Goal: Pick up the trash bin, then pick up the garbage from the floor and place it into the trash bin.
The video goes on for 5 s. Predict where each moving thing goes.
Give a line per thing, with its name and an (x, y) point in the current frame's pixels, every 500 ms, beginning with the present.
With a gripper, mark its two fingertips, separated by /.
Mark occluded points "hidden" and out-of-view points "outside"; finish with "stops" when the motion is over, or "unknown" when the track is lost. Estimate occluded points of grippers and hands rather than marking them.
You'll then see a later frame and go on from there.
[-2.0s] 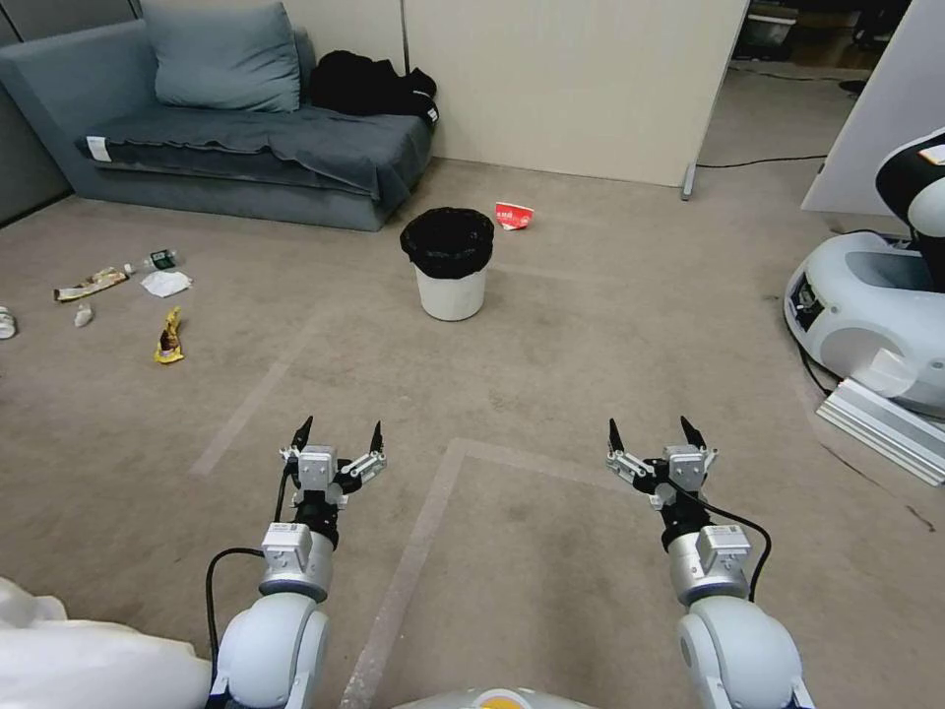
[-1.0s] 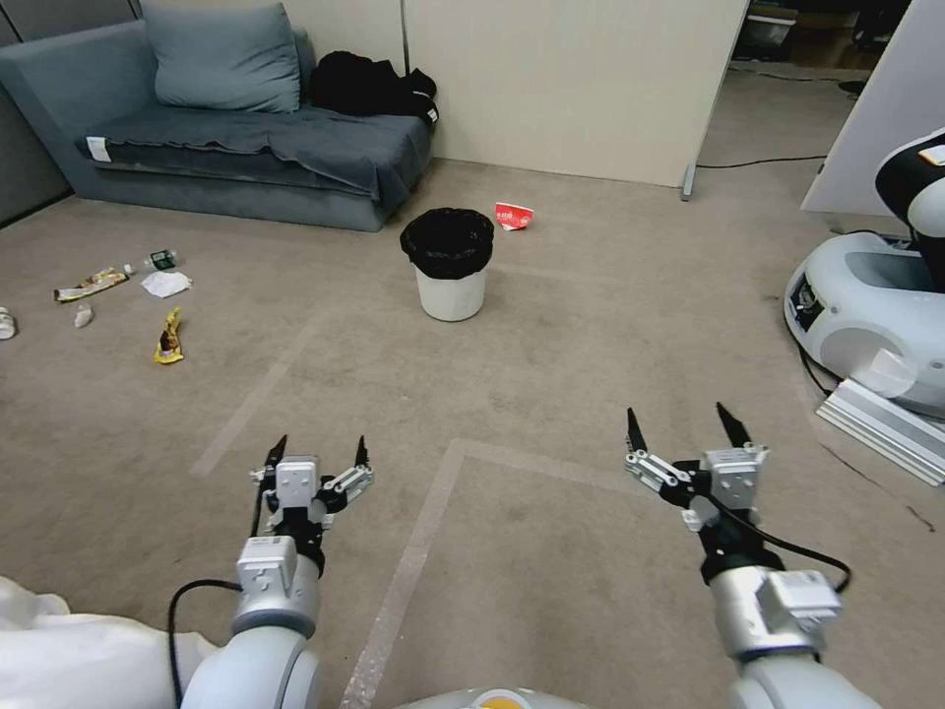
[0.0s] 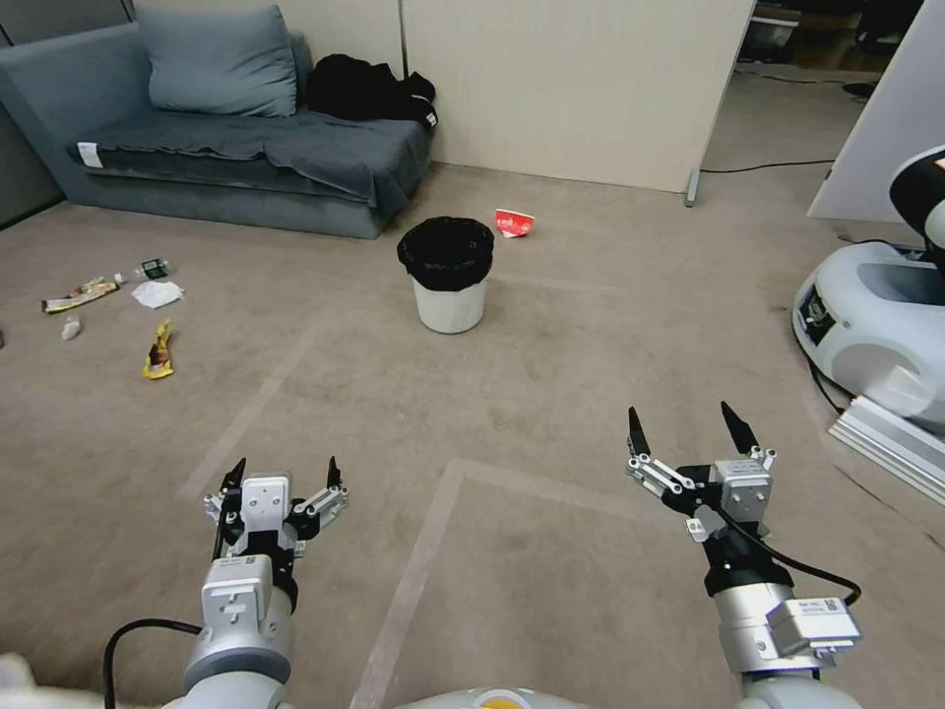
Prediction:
white trash bin with black liner: (446, 273) (442, 312) (435, 378) (426, 471) (425, 492) stops
crushed red paper bowl: (514, 223) (515, 247) (521, 285) (529, 335) (530, 345) stops
yellow snack wrapper: (160, 350) (120, 400) (71, 465) hidden hidden hidden hidden hidden hidden hidden hidden
robot's left gripper: (243, 463)/(332, 459) (245, 462)/(333, 458) (238, 461)/(327, 456) (239, 462)/(327, 457) (239, 463)/(327, 458) (275, 482)/(354, 476) (292, 450)/(363, 442) (309, 467)/(373, 456) (325, 485)/(367, 477) (357, 494)/(368, 491) (364, 500)/(366, 500)
robot's right gripper: (722, 407)/(633, 413) (722, 408)/(634, 413) (720, 410)/(631, 415) (720, 411)/(632, 416) (712, 408)/(624, 417) (713, 407)/(625, 416) (701, 409)/(615, 420) (694, 412)/(609, 425) (690, 415)/(605, 429) (683, 414)/(599, 430) (690, 406)/(603, 419)

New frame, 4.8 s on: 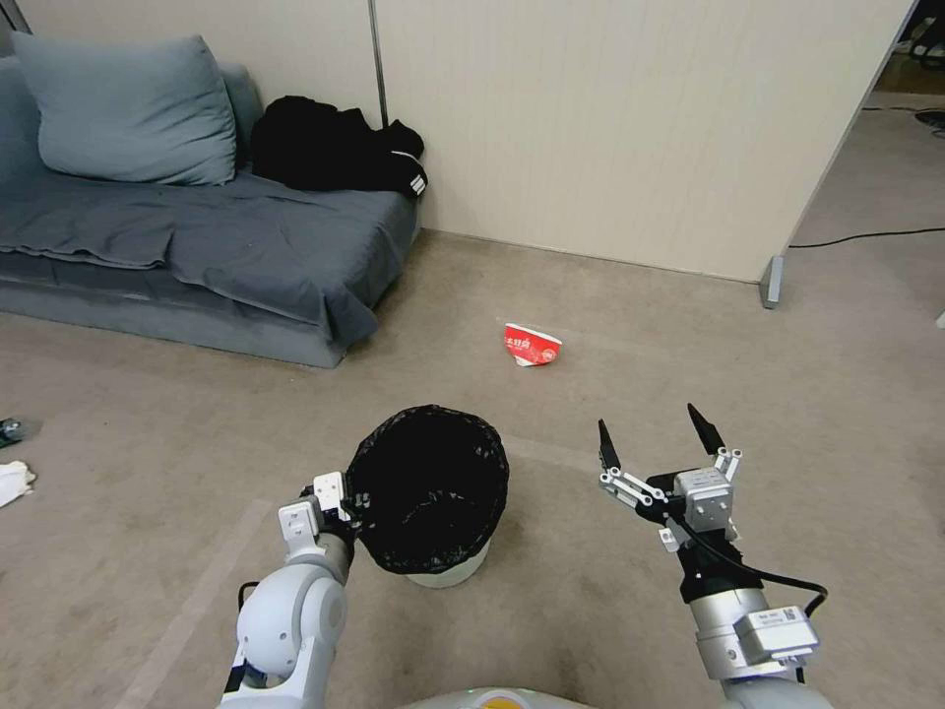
white trash bin with black liner: (428, 495) (411, 480) (395, 496) stops
crushed red paper bowl: (533, 346) (531, 344) (530, 344) (531, 360) (532, 381) (535, 404) (538, 429) (542, 460) (543, 473) stops
robot's left gripper: (365, 500)/(367, 500) (341, 466)/(341, 466) (303, 473)/(304, 473) (303, 480)/(304, 480) (304, 473)/(305, 473) (304, 473)/(305, 473) (304, 468)/(305, 468) (305, 470)/(306, 470) (307, 469)/(308, 469) (310, 462)/(311, 462) (302, 468)/(304, 468)
robot's right gripper: (688, 409)/(602, 425) (685, 403)/(599, 414) (666, 406)/(583, 421) (670, 407)/(586, 422) (671, 409)/(587, 423) (667, 409)/(584, 426) (667, 409)/(585, 425) (665, 410)/(582, 428) (663, 404)/(581, 423) (655, 377)/(577, 399) (625, 390)/(567, 414)

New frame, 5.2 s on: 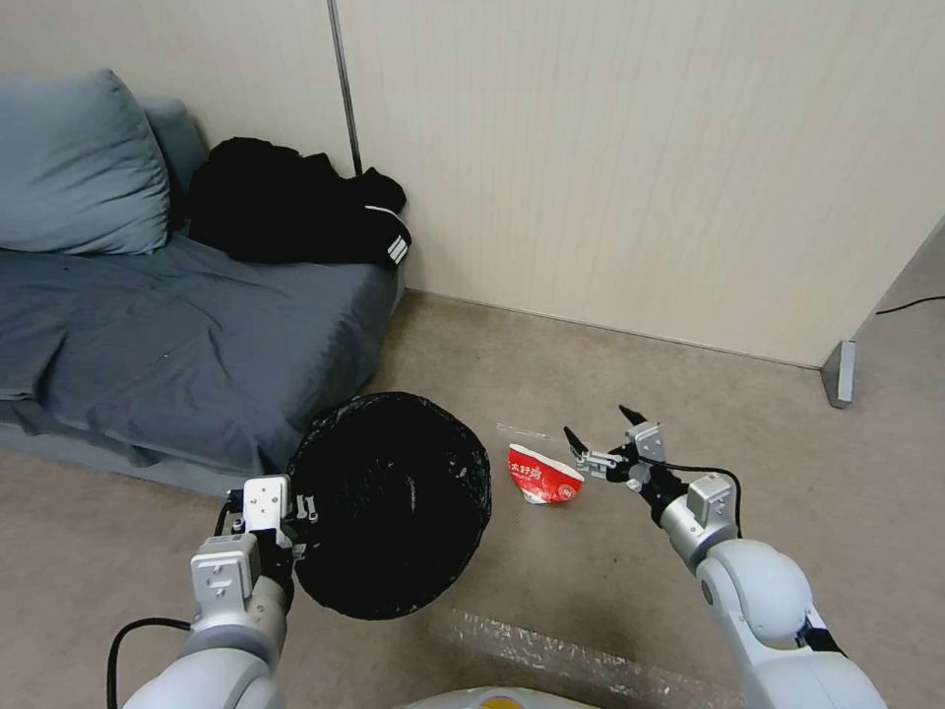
white trash bin with black liner: (388, 505) (385, 515) (384, 519) (383, 525) (381, 528) (382, 529) (388, 522) (394, 523) (402, 523) (408, 526) (409, 528)
crushed red paper bowl: (543, 476) (543, 476) (543, 476) (543, 476) (544, 475) (548, 467) (555, 429) (520, 399) (437, 467) (398, 498) (396, 534)
robot's left gripper: (301, 473)/(302, 473) (294, 484)/(296, 484) (295, 487)/(296, 487) (294, 494)/(295, 494) (292, 496)/(293, 496) (291, 498)/(292, 498) (296, 490)/(297, 490) (309, 488)/(310, 488) (316, 487)/(317, 487) (323, 490)/(323, 490) (323, 491)/(323, 490)
robot's right gripper: (620, 407)/(567, 429) (609, 450)/(562, 469) (603, 474)/(559, 491) (594, 470)/(552, 485) (579, 475)/(548, 486) (567, 484)/(559, 487) (570, 459)/(570, 459) (565, 382)/(565, 382) (466, 487)/(466, 487) (436, 504)/(436, 504) (436, 490)/(410, 526)

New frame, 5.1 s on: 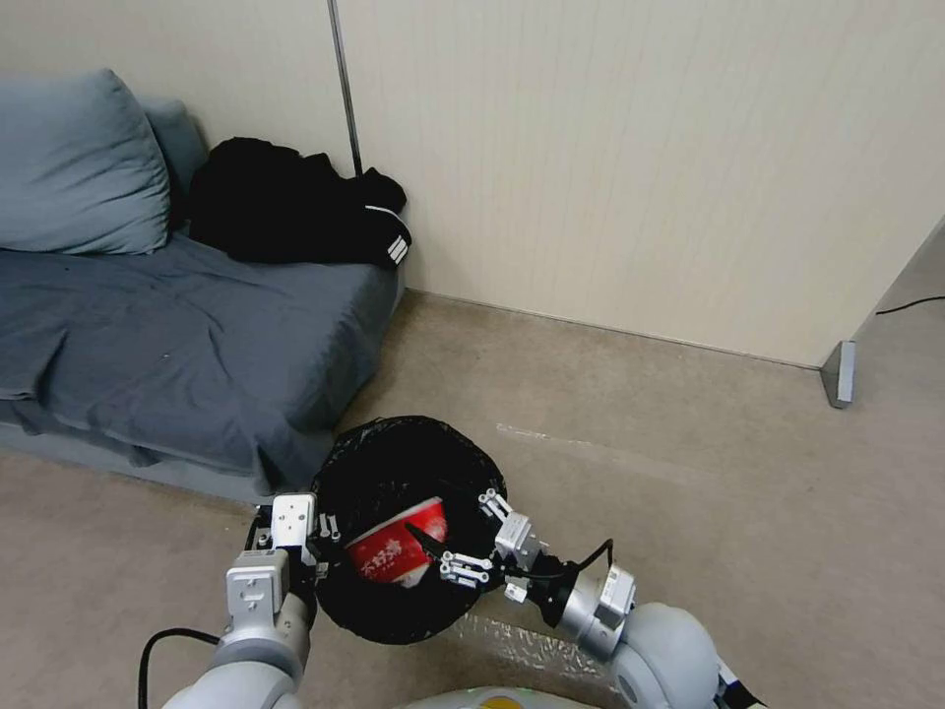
white trash bin with black liner: (409, 529) (403, 530) (398, 533) (396, 534) (392, 542) (386, 547) (382, 542) stops
crushed red paper bowl: (397, 542) (387, 536) (383, 538) (382, 539) (378, 547) (371, 552) (367, 547) stops
yellow snack wrapper: hidden hidden hidden hidden hidden (59, 579) (178, 488) (283, 435) (382, 399) (456, 387) (496, 386)
robot's left gripper: (323, 491)/(323, 491) (317, 492)/(317, 492) (312, 498)/(313, 498) (310, 498)/(310, 498) (303, 508)/(304, 508) (298, 513)/(298, 513) (293, 508)/(293, 508) stops
robot's right gripper: (443, 485)/(412, 528) (476, 447)/(425, 524) (591, 384)/(517, 414) (598, 398)/(524, 423) (592, 401)/(517, 424) (591, 399)/(516, 421) (593, 400)/(519, 420) (586, 403)/(511, 426) stops

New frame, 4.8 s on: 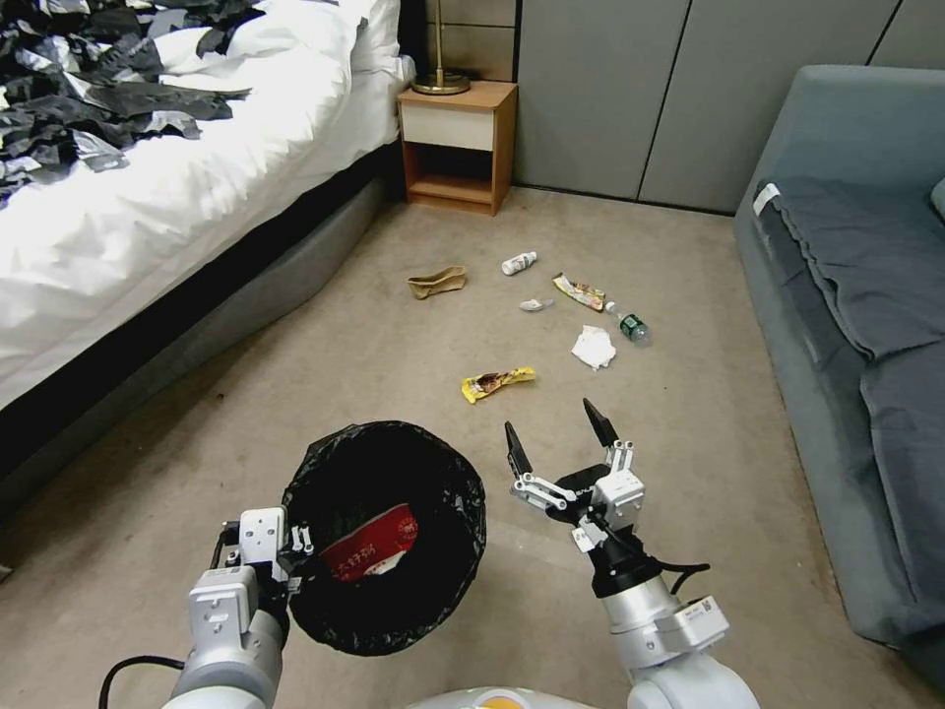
yellow snack wrapper: (496, 384) (495, 389) (496, 426) (503, 519) (506, 599) (507, 620) stops
robot's right gripper: (584, 404)/(510, 427) (585, 406)/(511, 429) (587, 411)/(512, 435) (586, 413)/(511, 437) (585, 411)/(511, 440) (584, 411)/(510, 440) (584, 434)/(530, 484) (577, 500)/(559, 569) (570, 548)/(564, 622) (567, 563)/(562, 634) (566, 553)/(558, 617)

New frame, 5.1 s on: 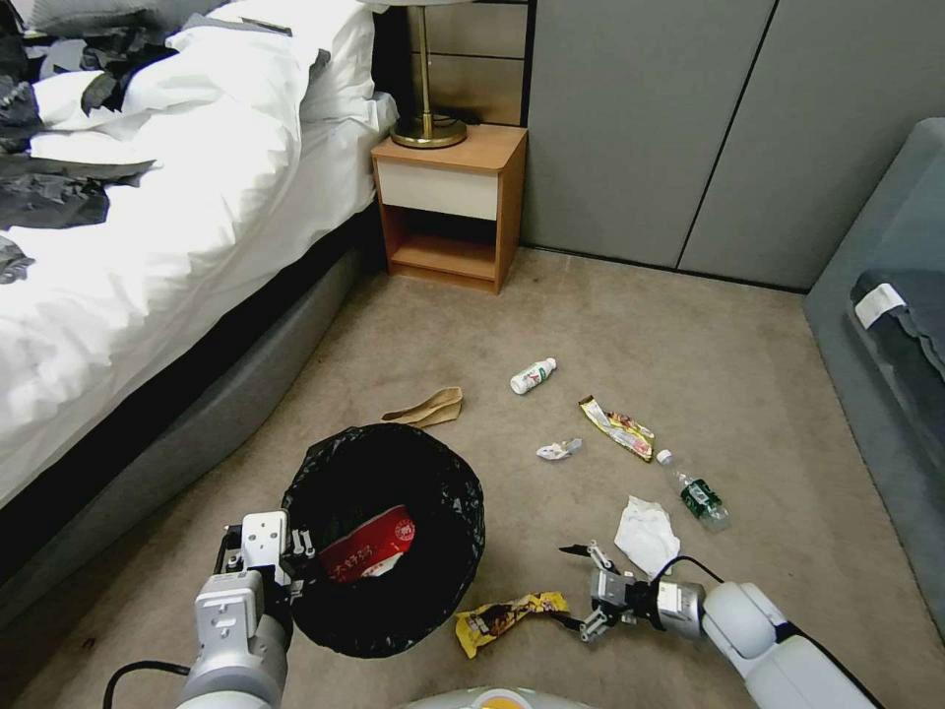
white trash bin with black liner: (384, 541) (382, 542) (384, 541) (386, 539) (387, 537) (391, 538) (397, 541) (408, 544) stops
crushed red paper bowl: (368, 545) (366, 548) (368, 546) (370, 544) (371, 542) (374, 542) (380, 546) (390, 549) stops
yellow snack wrapper: (508, 619) (508, 619) (506, 619) (511, 611) (535, 570) (539, 488) (479, 411) (423, 470) (399, 500) (390, 573) (393, 573)
robot's left gripper: (294, 507)/(295, 507) (294, 509)/(295, 509) (295, 509)/(296, 509) (297, 507)/(298, 507) (300, 504)/(301, 504) (302, 500)/(302, 499) (309, 504)/(310, 504) (323, 507)/(324, 507) stops
robot's right gripper: (559, 551)/(550, 615) (534, 552)/(525, 611) (520, 591)/(515, 617) (519, 605)/(519, 605) (542, 586)/(542, 586) (607, 432)/(607, 432) (517, 381)/(517, 381) (435, 485)/(435, 486) (418, 497)/(412, 506) (443, 505)/(411, 553) (471, 471)/(422, 542)

